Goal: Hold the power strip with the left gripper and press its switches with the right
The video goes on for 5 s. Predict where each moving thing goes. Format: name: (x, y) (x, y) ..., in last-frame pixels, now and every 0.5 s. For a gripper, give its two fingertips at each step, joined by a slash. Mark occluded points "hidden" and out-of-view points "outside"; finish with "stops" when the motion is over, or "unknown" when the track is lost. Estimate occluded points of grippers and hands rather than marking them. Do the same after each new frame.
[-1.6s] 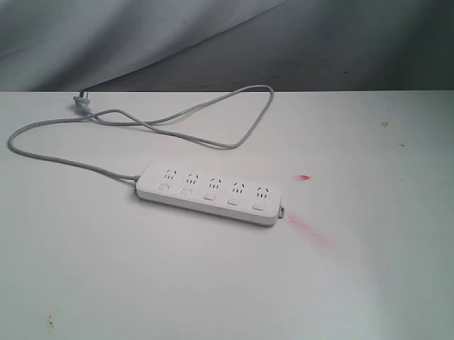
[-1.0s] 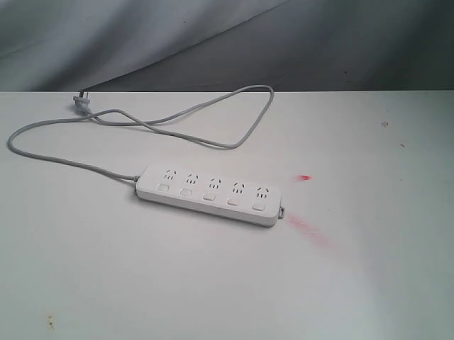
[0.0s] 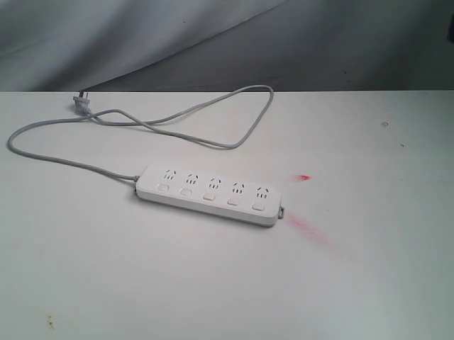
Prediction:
robot's left gripper: (26, 10)/(26, 10) (150, 110)/(150, 110) (189, 181)/(189, 181) (171, 156)/(171, 156) (183, 185)/(183, 185) (185, 184)/(185, 184) (186, 190)/(186, 190) stops
robot's right gripper: outside (328, 113)/(328, 113) (290, 143)/(290, 143) (281, 175)/(281, 175) (270, 186)/(270, 186) (267, 191)/(267, 191) (265, 191)/(265, 191) (260, 203)/(260, 203) (259, 209)/(259, 209) (259, 204)/(259, 204) (259, 213)/(259, 213)

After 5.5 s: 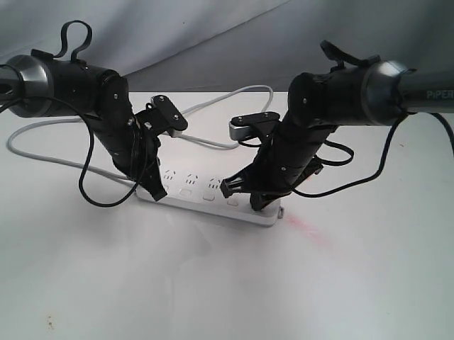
robot's right gripper: (258, 216)/(258, 216) (261, 189)/(261, 189) (244, 188)/(244, 188) (233, 195)/(233, 195) (232, 197)/(232, 197) (230, 197)/(230, 197) (231, 198)/(231, 198) (233, 200)/(233, 200) (232, 199)/(232, 199) (233, 203)/(233, 203) (233, 208)/(233, 208)

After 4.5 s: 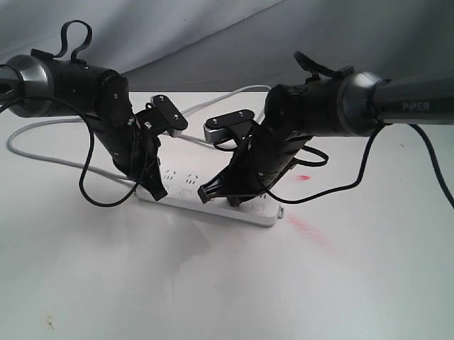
robot's right gripper: (232, 203)/(232, 203) (233, 208)/(233, 208) (230, 201)/(230, 201) (229, 173)/(229, 173) (217, 181)/(217, 181) (210, 195)/(210, 195) (206, 197)/(206, 197) (206, 194)/(206, 194) (205, 179)/(205, 179) (207, 190)/(207, 190) (208, 191)/(208, 191)

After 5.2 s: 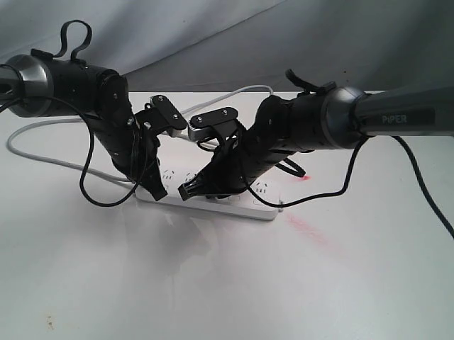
robot's left gripper: (186, 191)/(186, 191) (186, 191)/(186, 191) (186, 191)/(186, 191) (186, 191)/(186, 191) (186, 191)/(186, 191) (190, 180)/(190, 180) (167, 98)/(167, 98) (81, 73)/(81, 73) outside (4, 221)/(4, 221) (8, 229)/(8, 229)
robot's right gripper: (208, 194)/(208, 194) (207, 195)/(207, 195) (217, 196)/(217, 196) (214, 198)/(214, 198) (219, 165)/(219, 165) (290, 144)/(290, 144) (380, 114)/(380, 114) outside outside outside outside

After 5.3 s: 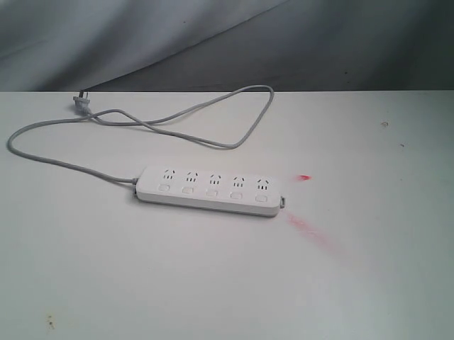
robot's left gripper: (10, 232)/(10, 232) (10, 232)/(10, 232) outside outside stops

